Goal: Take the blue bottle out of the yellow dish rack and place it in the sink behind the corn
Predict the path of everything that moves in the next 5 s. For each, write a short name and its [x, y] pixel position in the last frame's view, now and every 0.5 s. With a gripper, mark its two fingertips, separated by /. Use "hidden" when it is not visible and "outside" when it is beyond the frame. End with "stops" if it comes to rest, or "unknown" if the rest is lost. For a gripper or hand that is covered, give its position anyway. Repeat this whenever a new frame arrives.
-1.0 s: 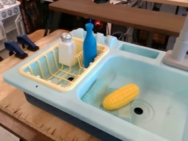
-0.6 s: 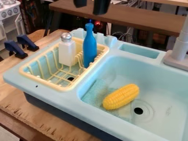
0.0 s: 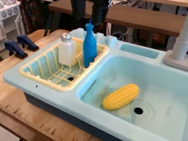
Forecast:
blue bottle: [90, 47] [90, 47] [90, 47] [90, 45] [92, 36] [107, 14] [105, 33] [115, 42] [119, 54] [117, 62] [117, 67]
black robot gripper: [79, 17]/[98, 24] [78, 26]/[98, 32] [79, 30]/[95, 35] [82, 31]/[92, 34] [87, 21]/[98, 23] outside [99, 13]/[110, 16] [109, 25]/[120, 28] [115, 39]/[124, 43] [113, 47]/[123, 51] [112, 53]/[126, 58]

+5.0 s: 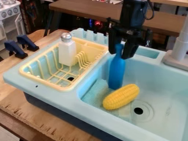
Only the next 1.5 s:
black robot gripper: [112, 53]/[126, 58] [110, 52]/[130, 60] outside outside

